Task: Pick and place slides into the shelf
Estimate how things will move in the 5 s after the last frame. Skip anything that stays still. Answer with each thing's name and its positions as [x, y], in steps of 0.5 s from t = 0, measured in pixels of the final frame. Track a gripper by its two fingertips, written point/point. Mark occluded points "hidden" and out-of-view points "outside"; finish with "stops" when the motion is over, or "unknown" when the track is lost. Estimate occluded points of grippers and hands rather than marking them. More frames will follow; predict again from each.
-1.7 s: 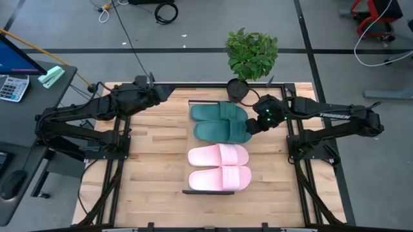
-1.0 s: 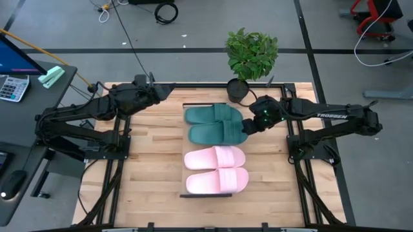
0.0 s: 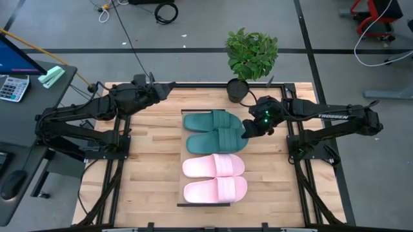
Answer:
robot's right gripper: [242, 139]/[243, 139] [242, 138]/[243, 138] [241, 140]/[242, 140] [243, 138]/[244, 138] [240, 138]/[242, 138] [244, 140]/[247, 140] [248, 131]/[251, 130] [246, 126]/[247, 124] [235, 138]/[238, 135] [230, 136]/[233, 135] [231, 134]/[231, 134]

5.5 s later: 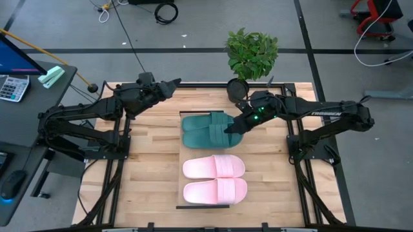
green slide sandal: [212, 137] [208, 140] [209, 142] [209, 143] [209, 144] [208, 145] [208, 144] [208, 143] [200, 146] [194, 146] [193, 146]
robot's right gripper: [225, 131]/[225, 131] [222, 138]/[222, 138] [224, 143]/[224, 143] [224, 145]/[224, 145] [225, 145]/[225, 144] [228, 146]/[228, 146] [223, 139]/[223, 139] [221, 135]/[221, 135] [216, 131]/[216, 131] [206, 140]/[206, 140] [206, 142]/[207, 142]

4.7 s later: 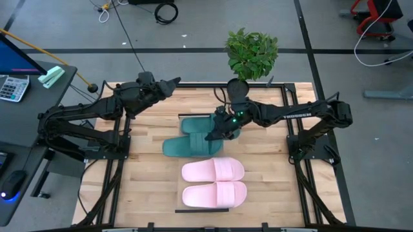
green slide sandal: [193, 145] [193, 147] [193, 147] [193, 147] [192, 148] [193, 149] [193, 150] [194, 151] stops
robot's right gripper: [205, 139]/[205, 139] [207, 141]/[208, 142] [211, 137]/[213, 138] [223, 138]/[226, 136] [222, 143]/[224, 141] [218, 147]/[221, 144] [219, 150]/[220, 150] [219, 153]/[220, 153] stops

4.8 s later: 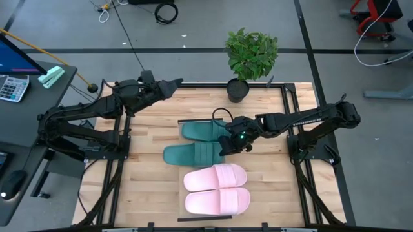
robot's right gripper: [221, 155]/[222, 155] [221, 155]/[225, 155] [231, 149]/[234, 149] [213, 141]/[214, 141] [207, 144]/[207, 144] [209, 145]/[209, 145] [209, 143]/[210, 142] [225, 130]/[228, 128] [228, 128]/[235, 126] [244, 130]/[251, 129] [241, 136]/[242, 136]

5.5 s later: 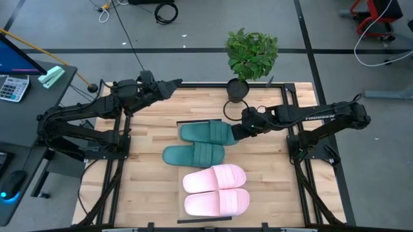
robot's left gripper: [179, 80]/[182, 80] [179, 80]/[182, 80] [180, 82]/[183, 82] [176, 73]/[179, 73] [170, 65]/[174, 64] stops
robot's right gripper: [239, 133]/[239, 133] [247, 128]/[249, 127] [264, 117]/[265, 117] [263, 137]/[263, 137] [263, 142]/[263, 142] [259, 147]/[259, 147] [262, 144]/[262, 144] [265, 142]/[265, 142] [267, 135]/[267, 135] [265, 133]/[265, 133] [258, 138]/[258, 138]

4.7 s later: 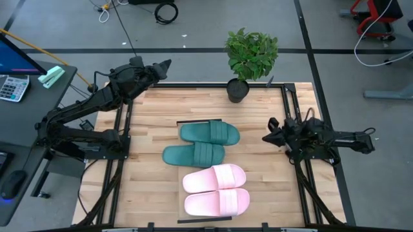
robot's left gripper: [167, 61]/[170, 60] [169, 63]/[173, 62] [168, 65]/[171, 66] [159, 83]/[159, 84] [143, 95]/[142, 96] [136, 105]/[136, 105] [137, 110]/[137, 110] [152, 120]/[152, 120] [160, 129]/[160, 129] [160, 135]/[160, 135] [161, 134]/[161, 134]

